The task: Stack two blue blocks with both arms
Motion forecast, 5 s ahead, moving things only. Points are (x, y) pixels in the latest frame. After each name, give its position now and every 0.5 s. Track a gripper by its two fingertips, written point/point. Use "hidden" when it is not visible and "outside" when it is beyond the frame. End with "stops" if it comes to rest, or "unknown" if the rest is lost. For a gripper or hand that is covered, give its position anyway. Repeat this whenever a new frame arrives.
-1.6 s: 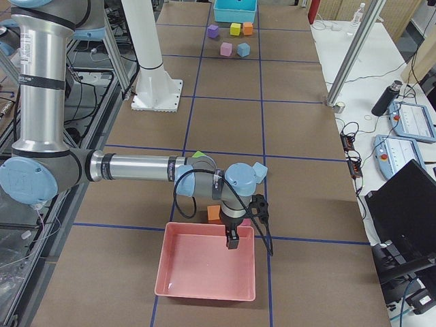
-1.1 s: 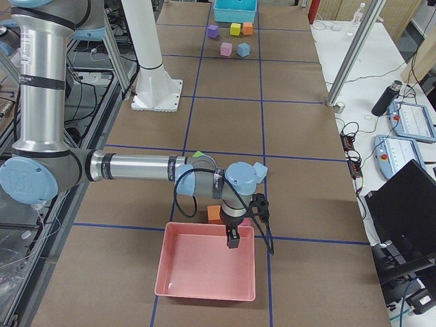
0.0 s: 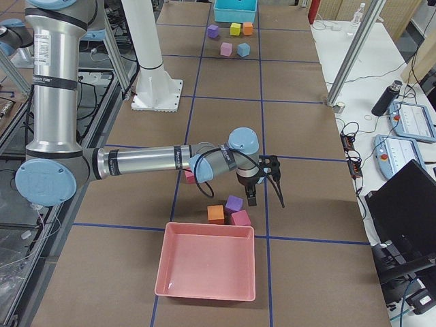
light blue block: (258, 173) (258, 173) (258, 173) (258, 173) (258, 173) (258, 173) (259, 169) (260, 165) (262, 134) (255, 113) (243, 102)
robot's right gripper: (250, 182)/(253, 203) (258, 163)/(256, 181) (259, 157)/(255, 172) (262, 160)/(257, 175) (262, 161)/(256, 175) (262, 166)/(256, 179) (261, 166)/(256, 179) (262, 164)/(259, 174) (264, 133)/(263, 142) (254, 99)/(253, 108) (238, 93)/(238, 100)

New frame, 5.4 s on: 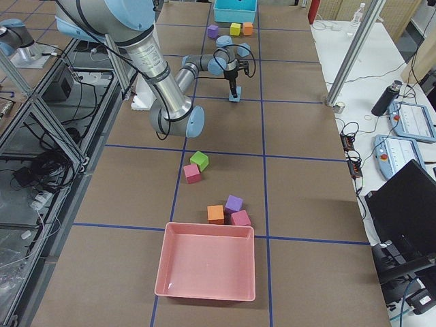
robot's left gripper: outside/(238, 2) outside/(238, 2) outside/(238, 2) outside/(239, 2) outside outside outside/(262, 3) (261, 22)/(254, 27) (256, 36)/(248, 42) (251, 41)/(242, 46) (249, 44)/(240, 48)
robot's right gripper: (235, 92)/(235, 98) (234, 92)/(234, 98) (234, 90)/(234, 98) (237, 81)/(237, 92) (256, 82)/(257, 94) (275, 106)/(279, 120) (272, 151)/(279, 169) (245, 196)/(250, 218) (231, 210)/(234, 232) stops

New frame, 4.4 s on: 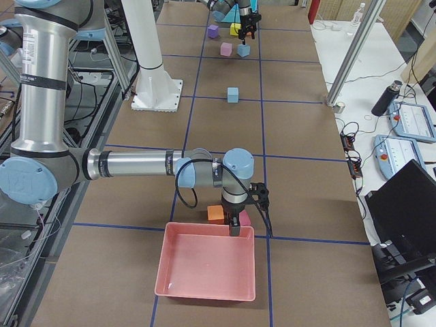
light blue block: (243, 50) (243, 50) (243, 50) (243, 50) (244, 53) (244, 55) (242, 62) (238, 71) (234, 81) stops
robot's left gripper: (252, 41)/(243, 46) (249, 44)/(240, 48) (247, 46)/(238, 51) (246, 49)/(238, 53) (245, 49)/(240, 52) (248, 52)/(245, 55) (236, 63)/(236, 67) (232, 76)/(233, 82) (233, 80)/(234, 86) stops

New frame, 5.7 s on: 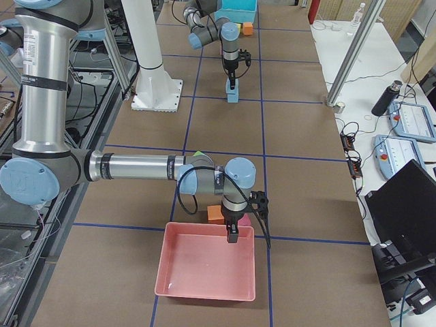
robot's left gripper: (231, 84)/(232, 89) (231, 83)/(232, 89) (232, 83)/(232, 89) (232, 83)/(232, 89) (233, 79)/(233, 88) (240, 61)/(239, 69) (253, 31)/(249, 39) (258, 1)/(253, 7) outside outside outside

